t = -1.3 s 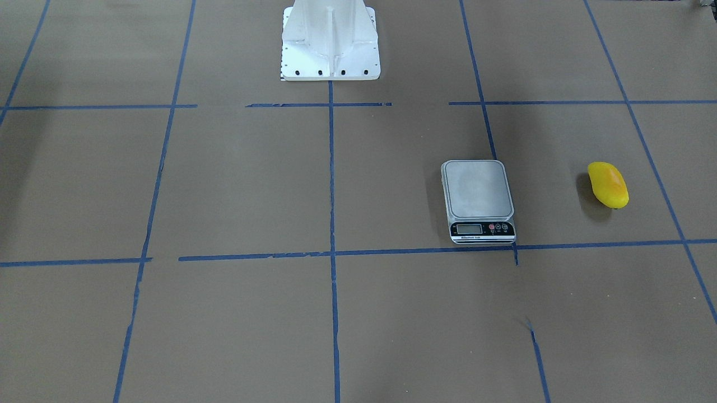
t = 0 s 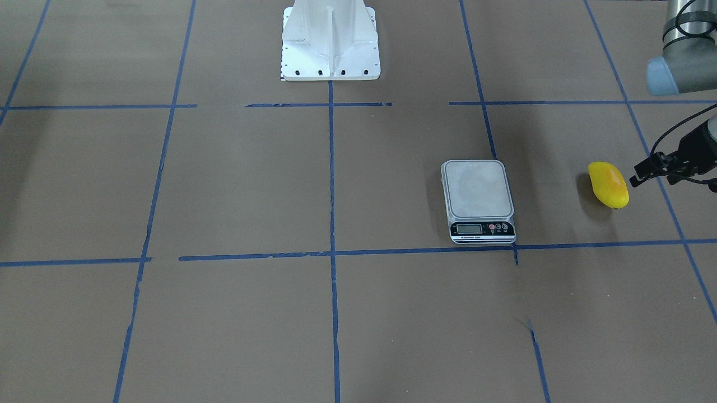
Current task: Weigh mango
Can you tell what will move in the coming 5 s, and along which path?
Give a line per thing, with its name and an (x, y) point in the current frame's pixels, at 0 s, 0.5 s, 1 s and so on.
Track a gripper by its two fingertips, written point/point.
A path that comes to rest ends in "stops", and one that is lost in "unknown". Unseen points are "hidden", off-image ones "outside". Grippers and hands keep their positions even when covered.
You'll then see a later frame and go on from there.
yellow mango: (608, 185) (608, 185) (597, 185) (557, 185) (517, 186) (492, 186) (488, 187) stops
robot's left gripper: (667, 182)/(633, 184) (635, 184)/(602, 185) (622, 188)/(592, 190) (605, 187)/(582, 188) (537, 194)/(514, 196) (497, 193)/(473, 195) (528, 194)/(492, 197) (688, 183)/(642, 182) outside outside outside

